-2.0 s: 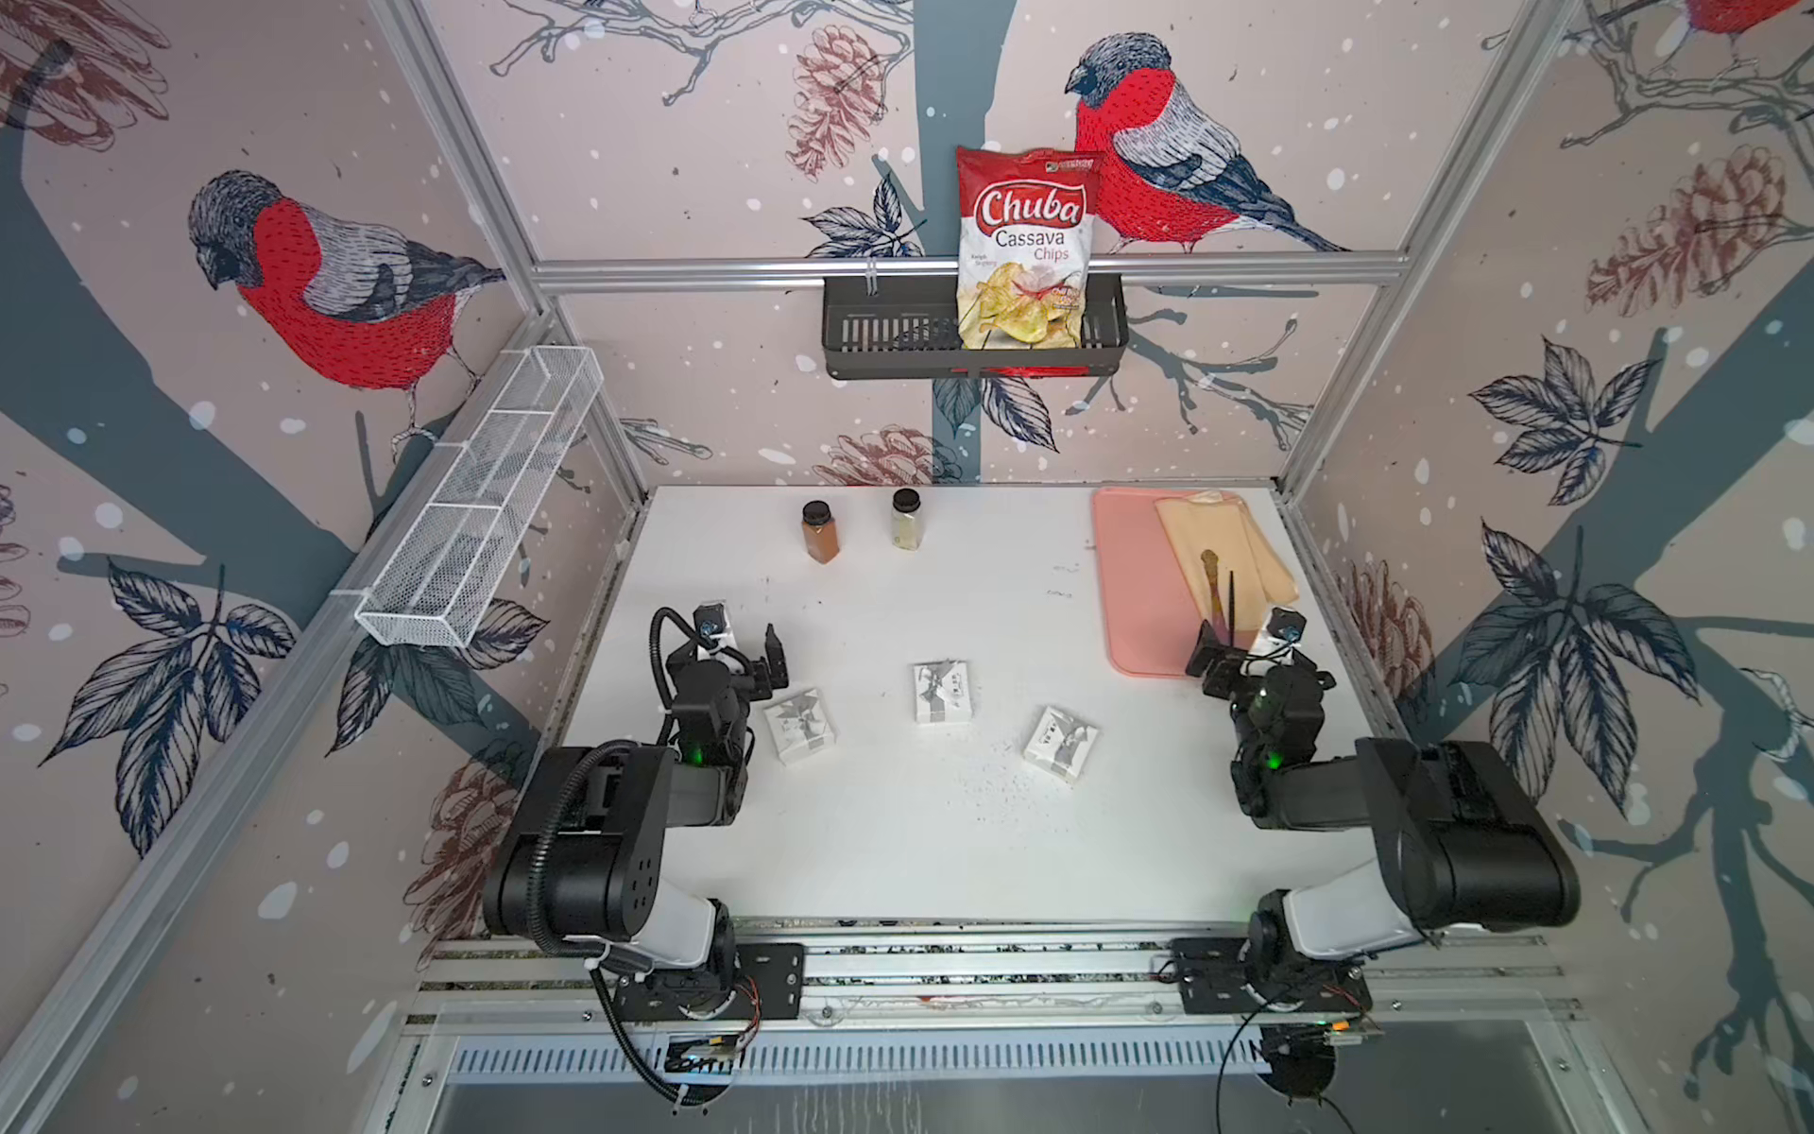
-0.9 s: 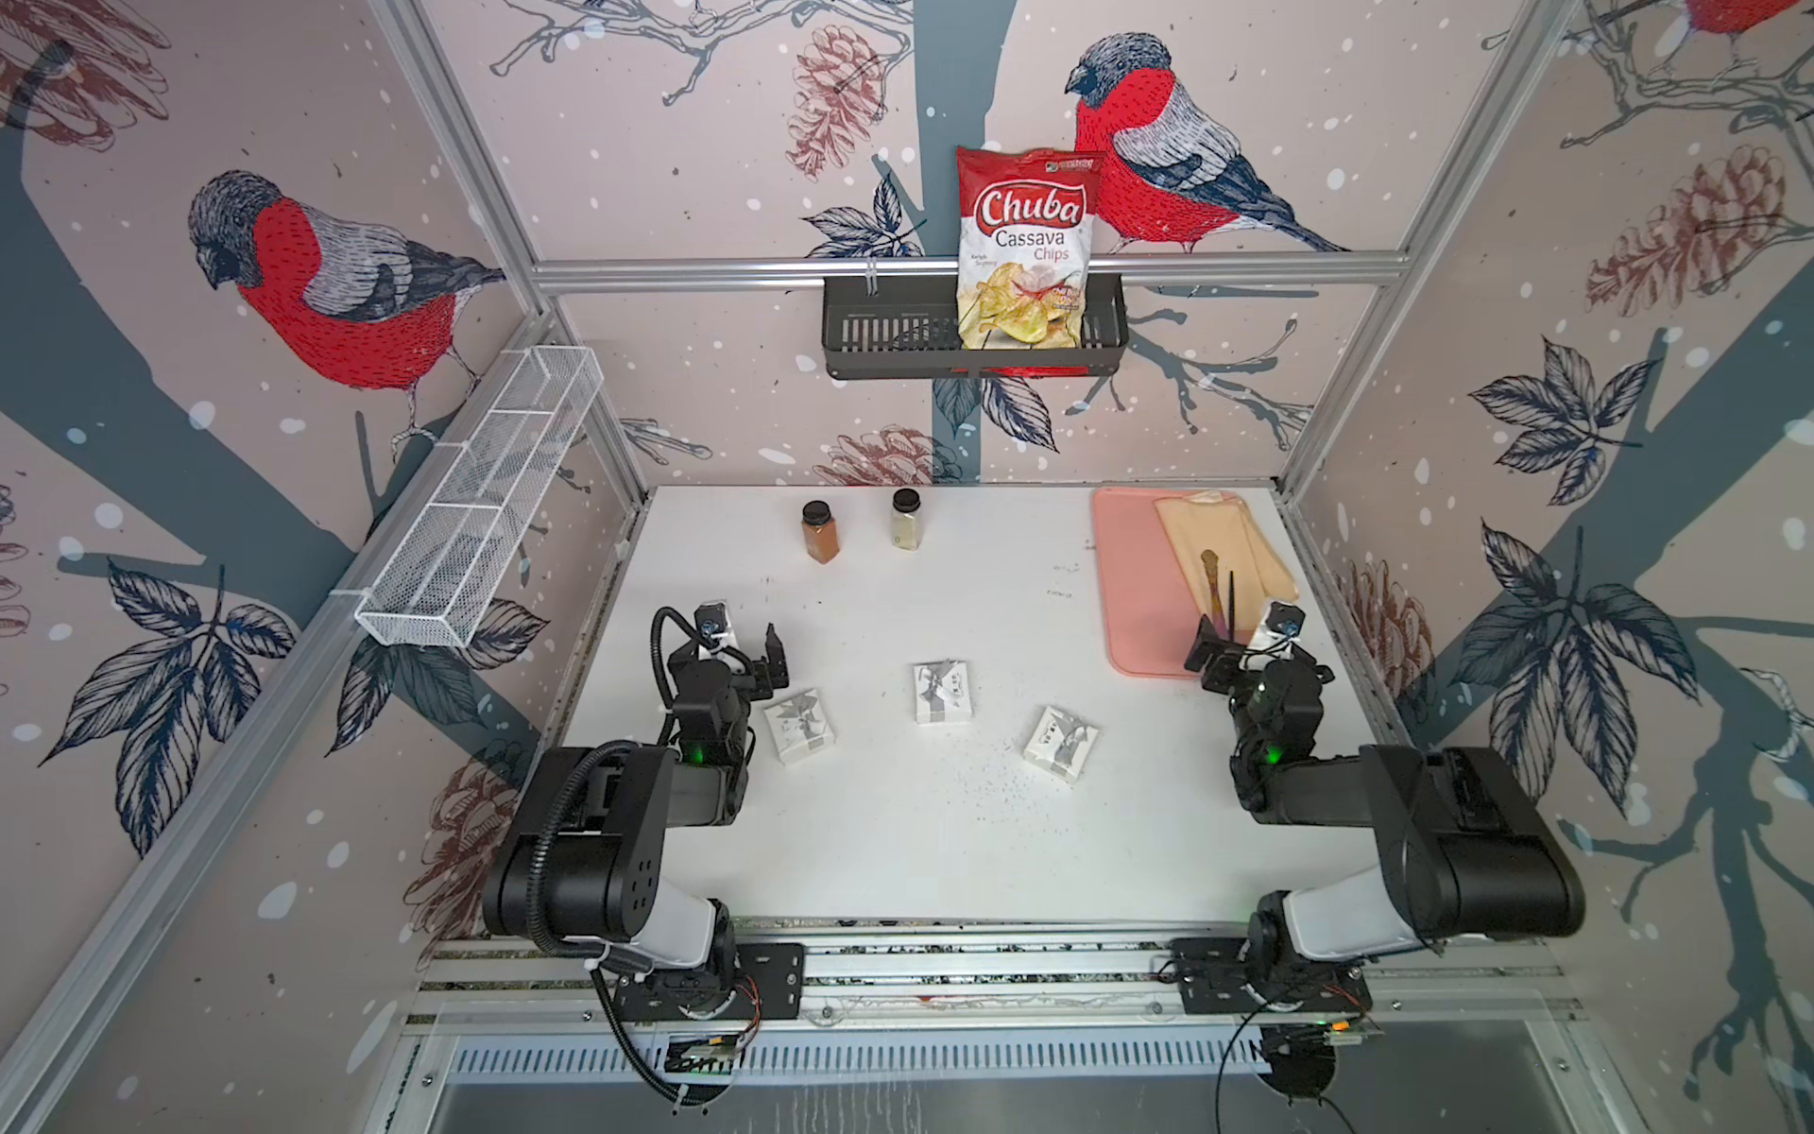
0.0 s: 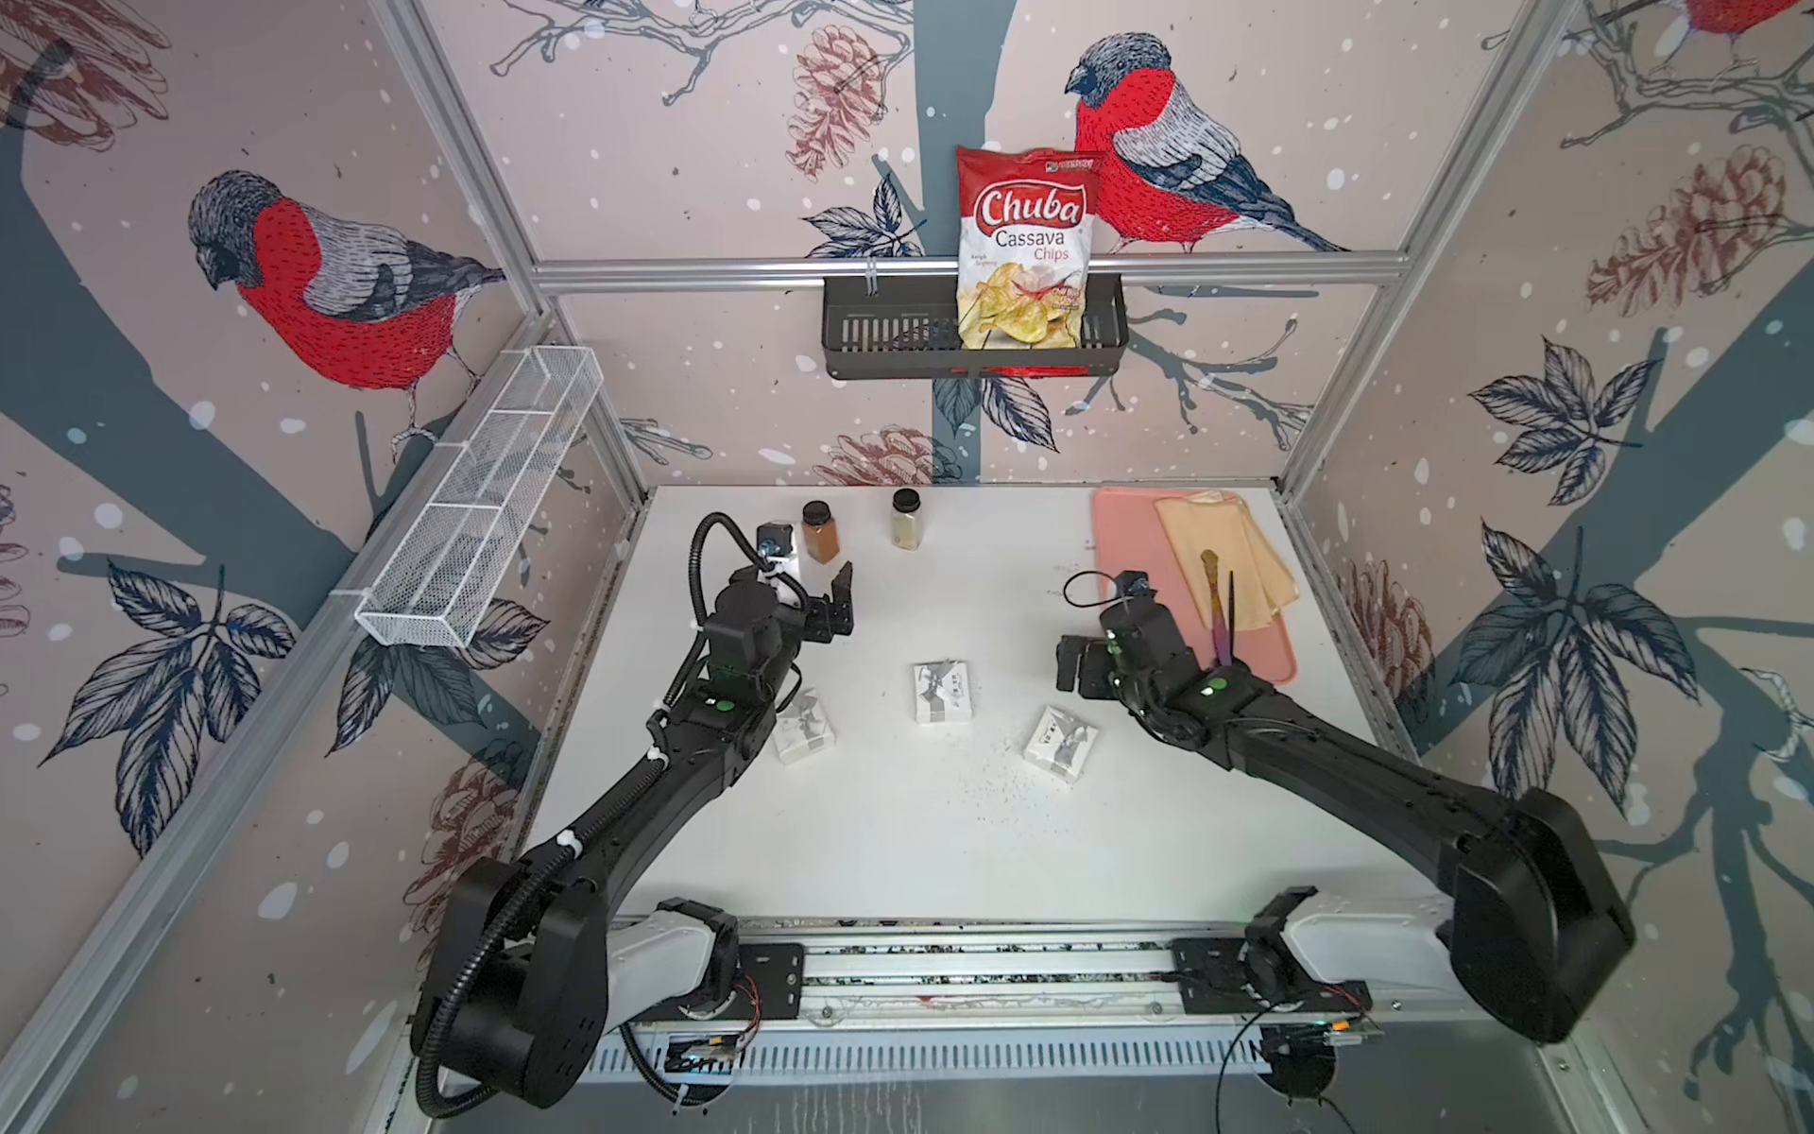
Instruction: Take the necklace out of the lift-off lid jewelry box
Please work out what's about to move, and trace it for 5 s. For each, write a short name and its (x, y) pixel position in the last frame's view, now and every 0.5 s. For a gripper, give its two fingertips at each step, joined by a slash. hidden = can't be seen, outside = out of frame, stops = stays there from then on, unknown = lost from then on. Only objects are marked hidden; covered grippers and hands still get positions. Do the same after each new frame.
white box lid with silver bow: (1060, 740) (1060, 740) (1060, 740) (1060, 740) (1073, 713) (1080, 653) (1056, 627) (1041, 634) (1033, 642) (1029, 648) (1048, 644)
white jewelry box base: (1060, 746) (1060, 746) (1060, 746) (1060, 746) (1070, 718) (1072, 657) (1045, 630) (1027, 639) (1021, 648) stops
robot's left gripper: (782, 559)/(850, 567) (798, 554)/(865, 567) (801, 554)/(868, 568) (799, 557)/(866, 571) (822, 563)/(885, 584) (919, 582)/(950, 600) (956, 596)/(972, 622) (993, 622)/(999, 656) (1002, 617)/(1007, 660) (1011, 623)/(1009, 666) (1011, 631)/(1011, 658)
robot's right gripper: (1061, 649)/(1130, 654) (1028, 707)/(1096, 723) (1030, 722)/(1097, 746) (1031, 729)/(1089, 748) (1048, 716)/(1092, 728) (1073, 640)/(1109, 649) (1051, 621)/(1075, 615) (1037, 632)/(1047, 614) (1031, 652)/(1030, 627) stops

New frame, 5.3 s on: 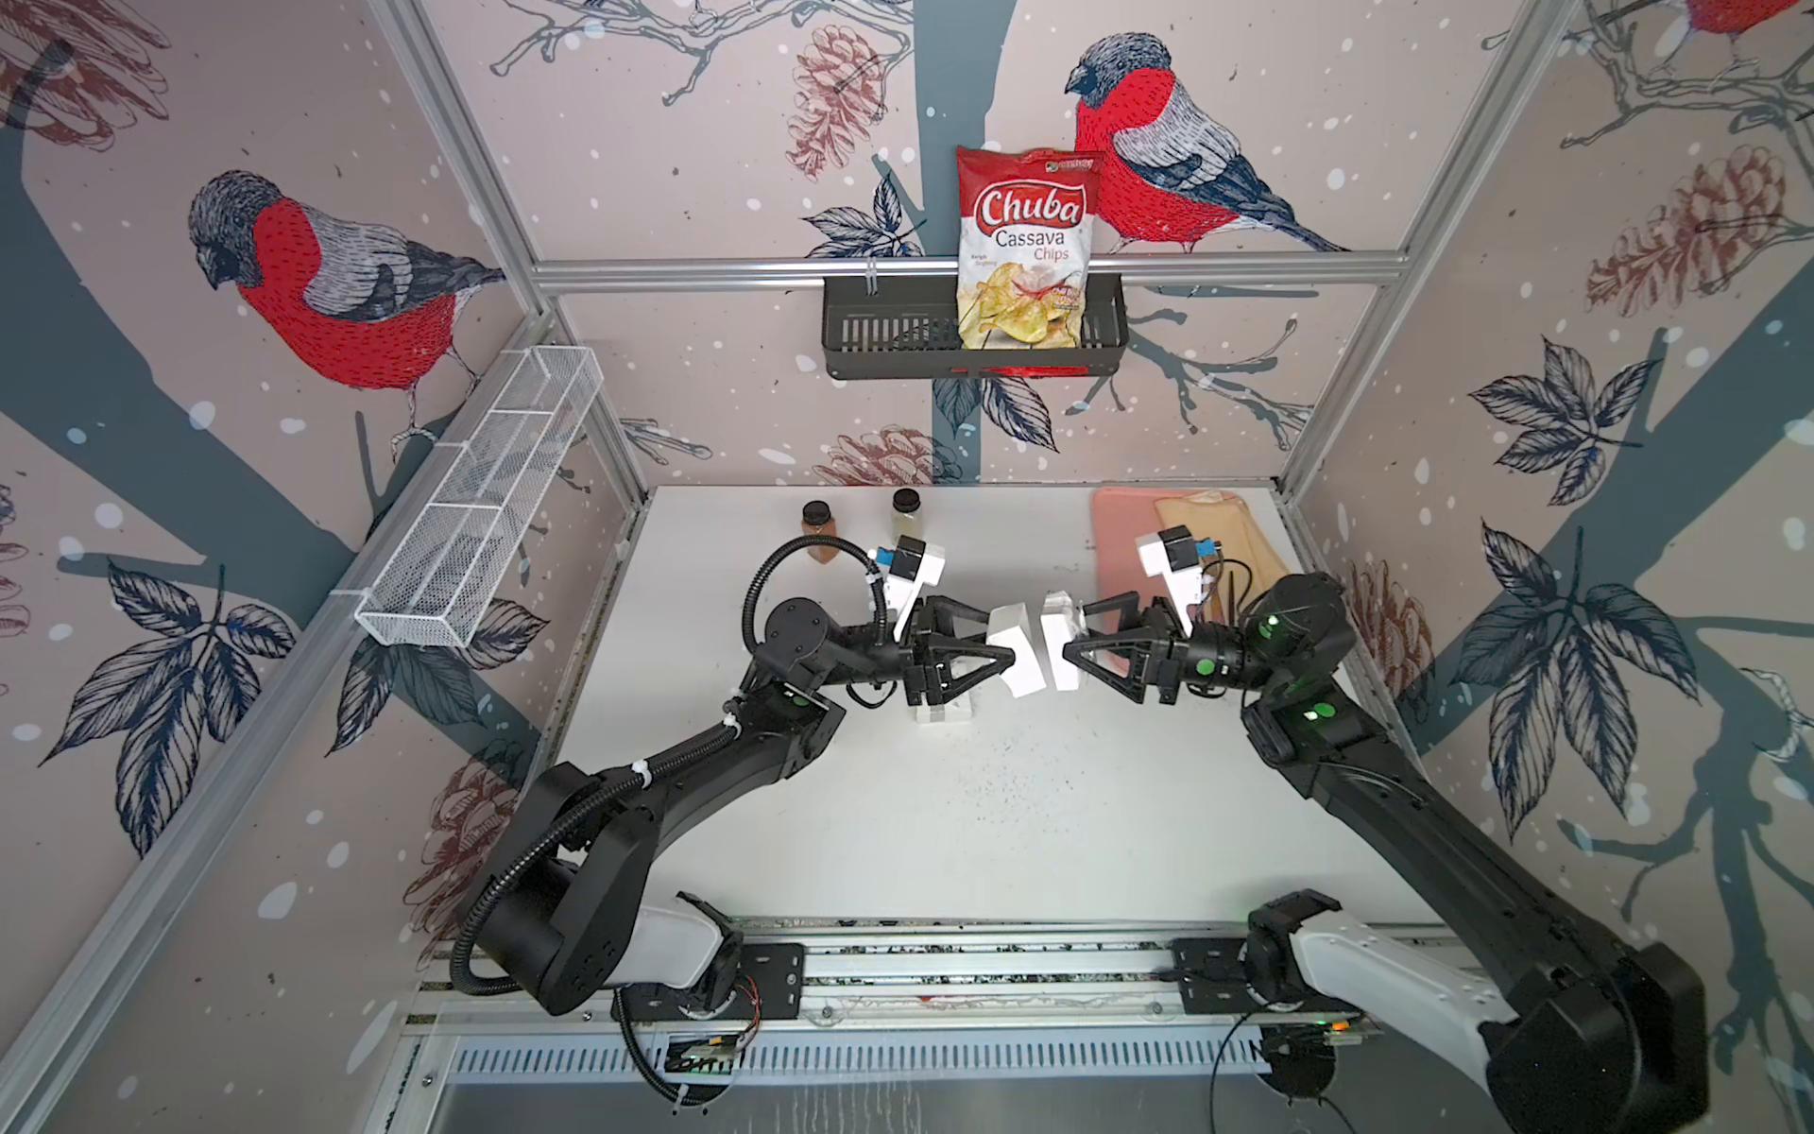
white box lid with silver bow: (1063, 641) (1083, 669) (1085, 705) (1085, 714) (1085, 714) (1085, 714) (1085, 714) (1085, 714) hidden hidden hidden
white jewelry box base: (1015, 649) (1015, 642) (1013, 645) (1004, 665) (1001, 675) (1001, 675) (1006, 661) (1011, 671) (1014, 710) (1017, 754) (1017, 757)
gray foam insert pad: hidden hidden hidden hidden hidden hidden hidden (1020, 680) (1019, 708) (1017, 754) (1017, 754)
thin silver necklace: hidden hidden hidden hidden hidden hidden hidden (1020, 680) (1019, 708) (1017, 754) (1017, 754)
robot's left gripper: (1010, 627)/(1011, 655) (1014, 616)/(1014, 646) (1013, 618)/(1012, 650) (1005, 638)/(1002, 675) (1001, 645)/(996, 689) (1001, 646)/(997, 689) (1002, 638)/(998, 696) (936, 581)/(970, 625) (908, 592)/(950, 628) (898, 600)/(942, 636) (887, 602)/(932, 637)
robot's right gripper: (1065, 646)/(1061, 618) (1077, 651)/(1105, 655) (1072, 701)/(1115, 711) (1065, 648)/(1091, 645) (1044, 663)/(1044, 648) (1017, 666)/(1017, 655) (1013, 655)/(1013, 654) (1039, 644)/(1040, 643) (1046, 750)/(1047, 750) (1036, 751)/(1055, 746) (1009, 754)/(1022, 748)

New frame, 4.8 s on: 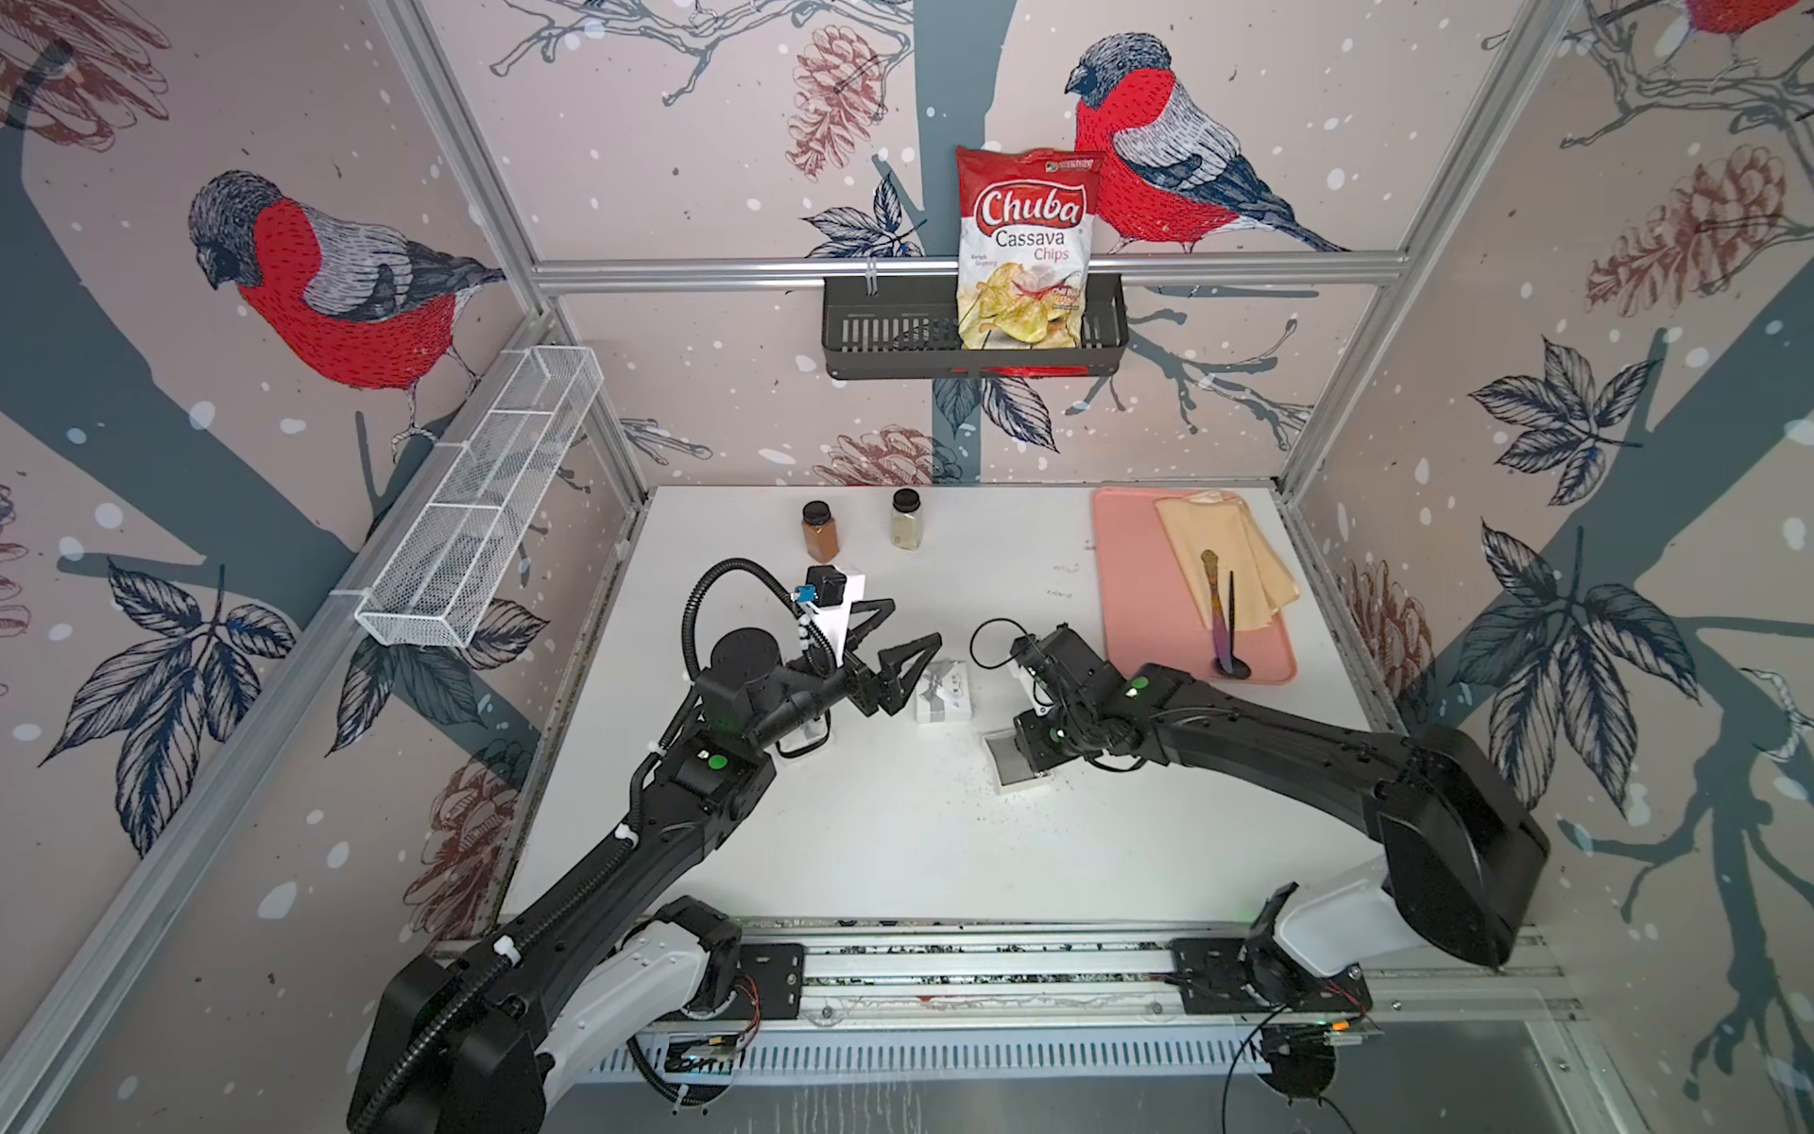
gray foam insert pad: (1017, 754) (1017, 754) (1017, 754) (1016, 754) (1015, 751) (1015, 746) (1020, 731) (1032, 680) (1024, 675) (1017, 673) (1009, 654)
robot's left gripper: (894, 604)/(938, 638) (879, 606)/(925, 641) (877, 606)/(923, 641) (877, 610)/(923, 644) (877, 610)/(922, 645) (922, 667)/(958, 699) (943, 683)/(974, 707) (968, 638)/(996, 666) (985, 642)/(1009, 670) (1000, 651)/(1007, 660) (1002, 649)/(1003, 651)
robot's right gripper: (1017, 744)/(1032, 738) (996, 761)/(1012, 754) (991, 762)/(1016, 749) (998, 765)/(1025, 751) (999, 758)/(1013, 751) (1008, 741)/(1011, 740) (1018, 725)/(1020, 724) (1029, 673)/(1033, 672) (1011, 658)/(1016, 655) (1003, 664)/(1010, 657) (1020, 668)/(1051, 645)

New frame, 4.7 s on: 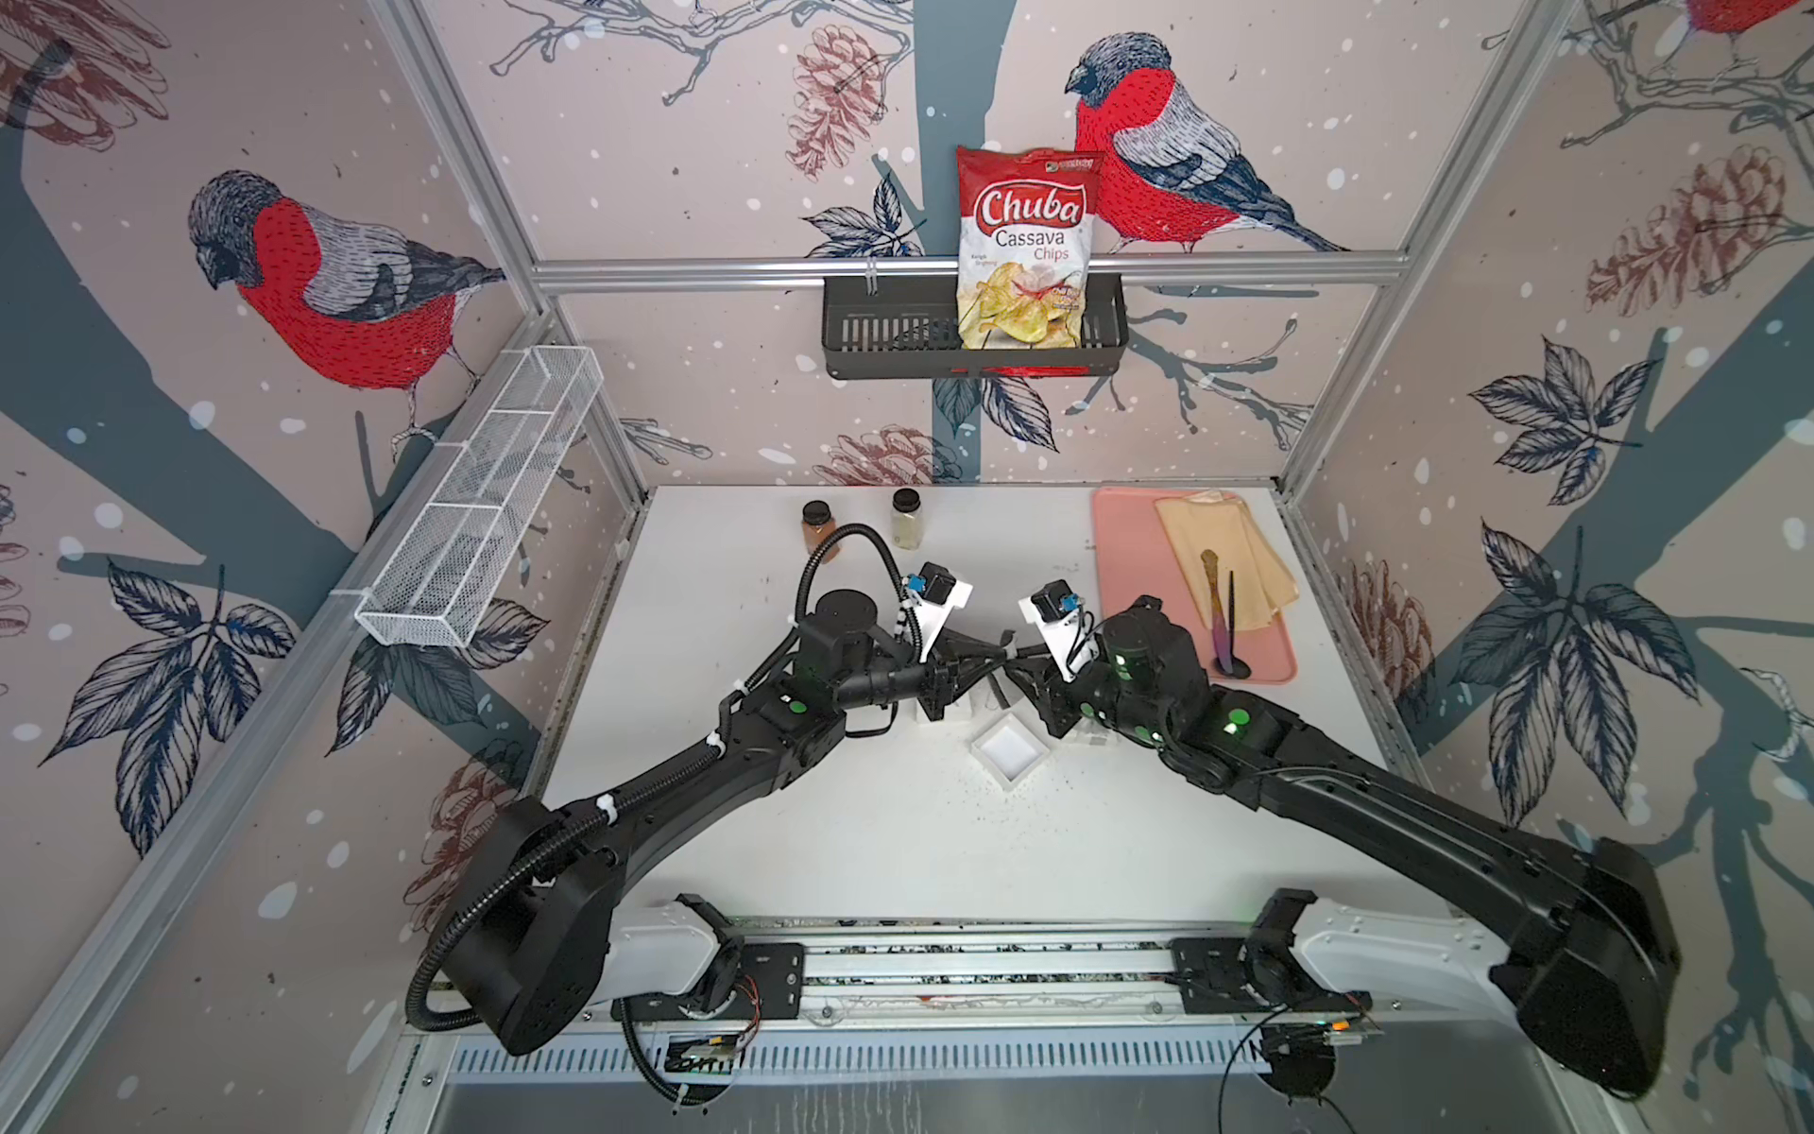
gray foam insert pad: (1015, 672) (1006, 643) (997, 635) (989, 635) (987, 644) (986, 649) (986, 651) (983, 650) (977, 649) stops
robot's left gripper: (1002, 653)/(1006, 657) (995, 636)/(997, 638) (993, 633)/(994, 635) (981, 636)/(982, 638) (976, 648)/(977, 651) (976, 652)/(977, 655) (975, 656)/(976, 659) (974, 654)/(975, 656) (965, 648)/(966, 651) (963, 658)/(964, 661) (957, 667)/(958, 670)
robot's right gripper: (1002, 666)/(1014, 656) (1032, 674)/(1061, 648) (1030, 676)/(1051, 655) (1032, 666)/(1052, 646) (1020, 673)/(1032, 656) (1006, 679)/(1015, 660) (995, 679)/(1003, 660) (995, 667)/(998, 663) (1023, 652)/(1024, 651) (1036, 625)/(1037, 624) (1068, 593)/(1070, 592)

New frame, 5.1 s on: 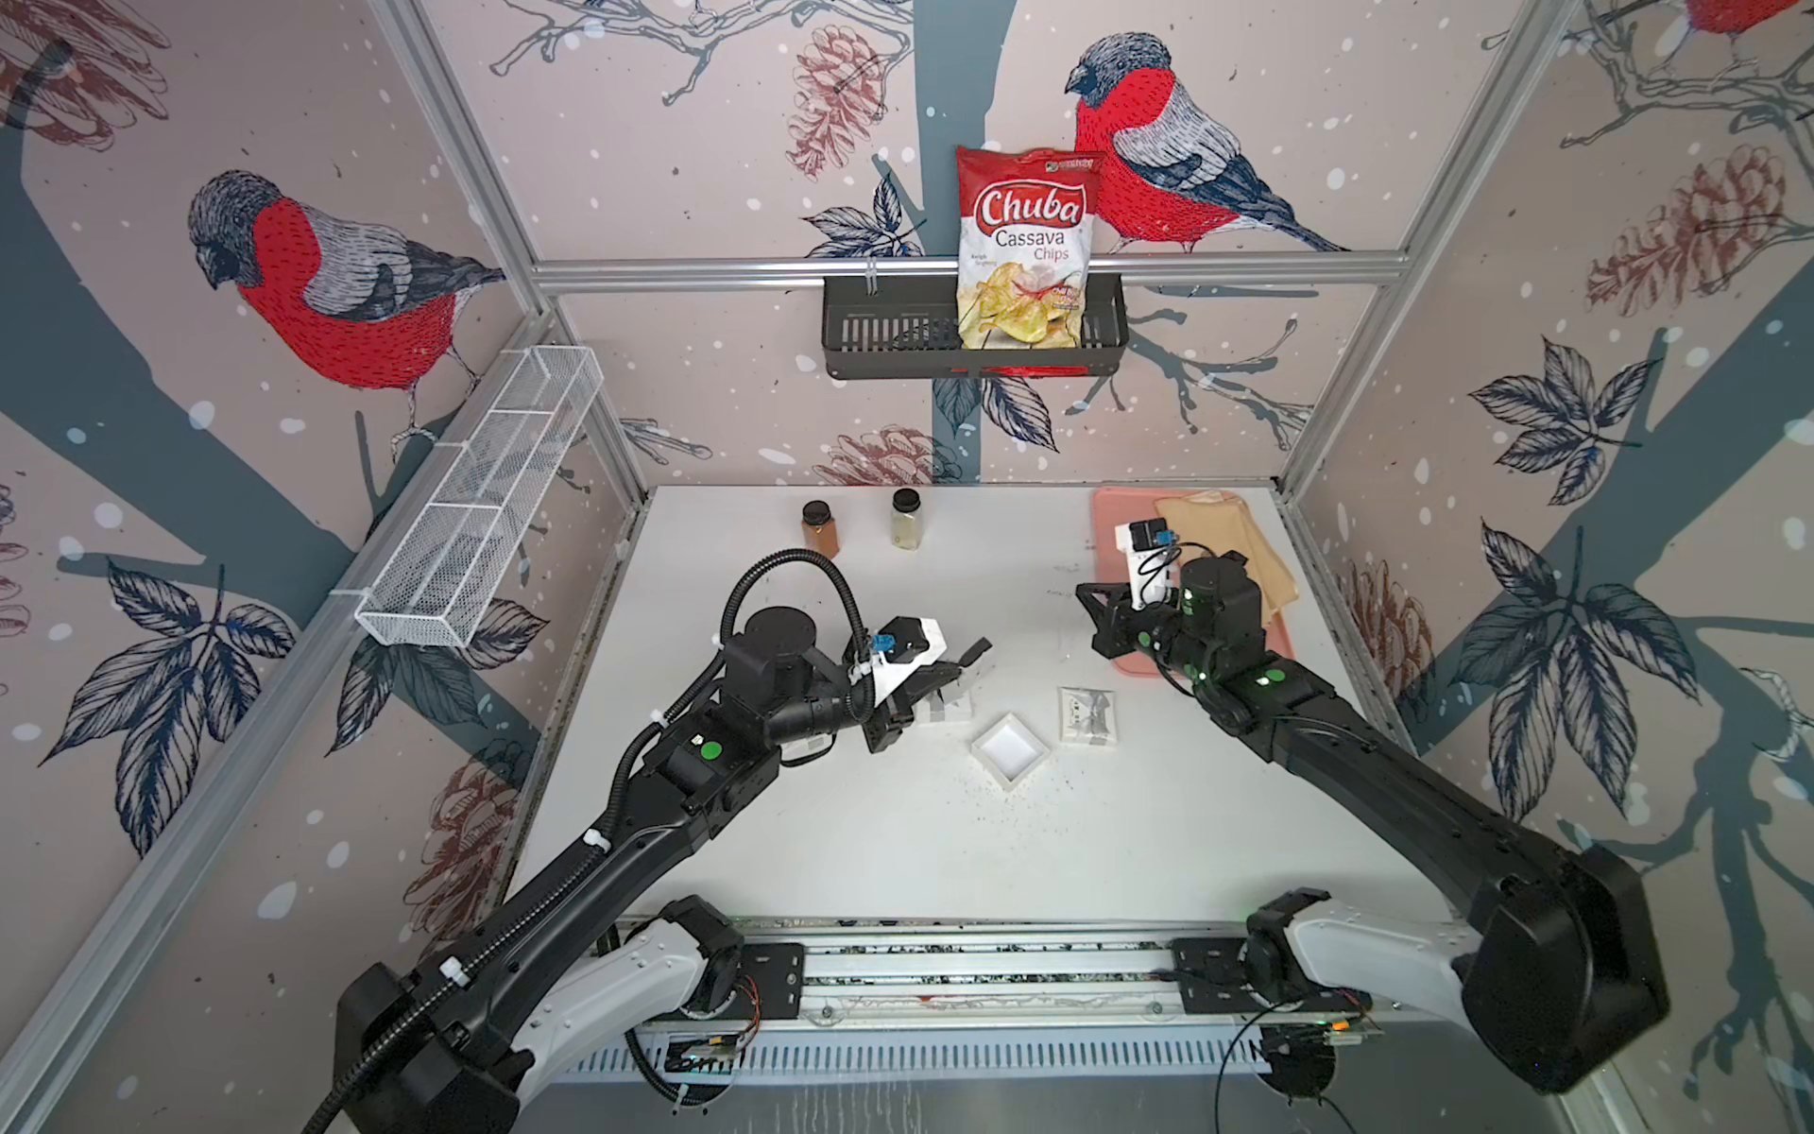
gray foam insert pad: (966, 661) (947, 624) (937, 626) (940, 627) (946, 627) (959, 614) (972, 598) (977, 596) (998, 615) (1025, 695) (1030, 738)
thin silver necklace: (1023, 635) (1001, 641) (975, 586) (985, 614) stops
robot's left gripper: (957, 669)/(958, 672) (940, 636)/(941, 638) (929, 640)/(931, 642) (931, 640)/(933, 643) (941, 641)/(943, 643) (936, 617)/(937, 619) (946, 598)/(947, 601) (950, 601)/(951, 604) (919, 571)/(953, 615) (922, 651)/(951, 681) (963, 768)/(970, 776)
robot's right gripper: (1077, 590)/(1078, 590) (1046, 600)/(1048, 599) (986, 545)/(988, 545) (1025, 614)/(1026, 614) (1034, 626)/(1066, 624) (1016, 616)/(1039, 599) (1004, 616)/(1005, 590) (990, 599)/(989, 591) (1011, 600)/(1012, 599) (1046, 706)/(1047, 706) (1039, 740)/(1040, 740)

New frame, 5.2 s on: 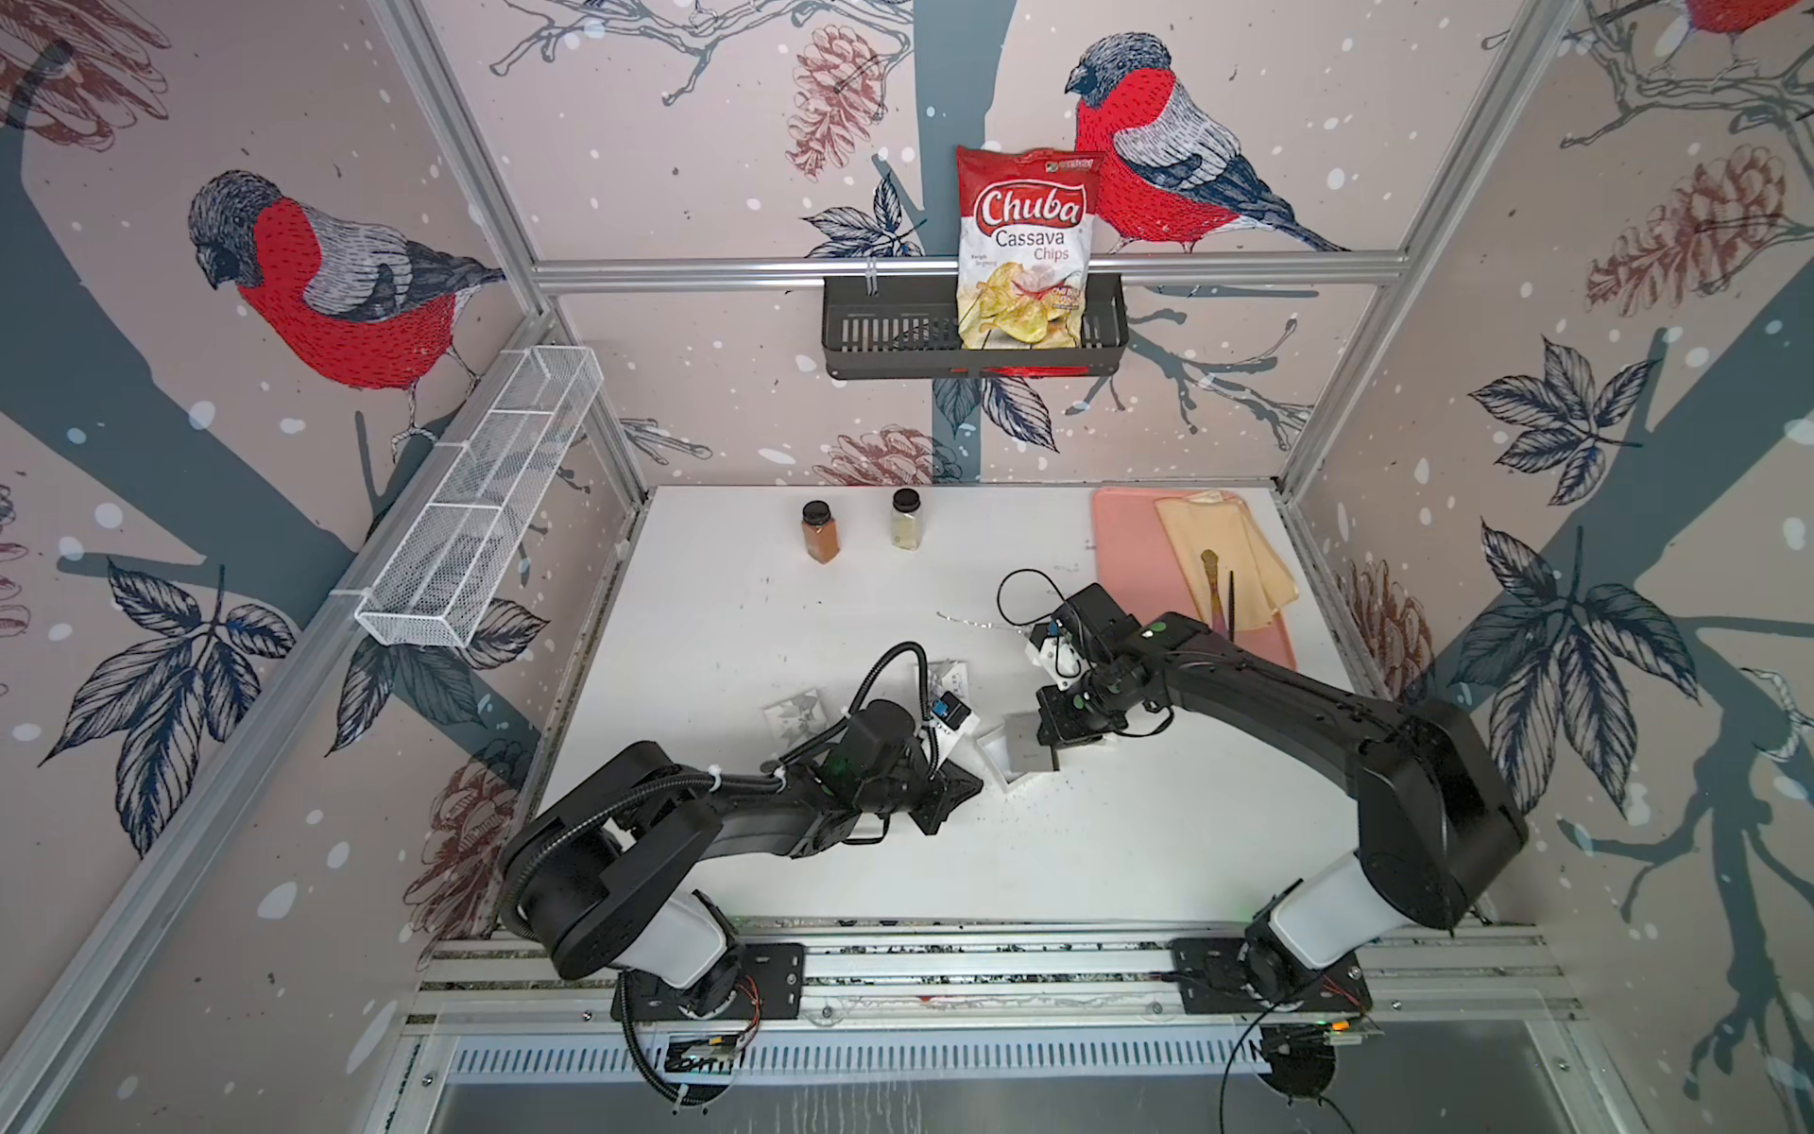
robot's left gripper: (977, 783)/(982, 788) (994, 746)/(995, 747) (990, 750)/(991, 751) (994, 752)/(995, 753) (996, 750)/(997, 751) (974, 723)/(978, 726) (947, 704)/(952, 707) (939, 694)/(946, 699) (913, 670)/(937, 683) (899, 664)/(926, 677) (895, 664)/(921, 677)

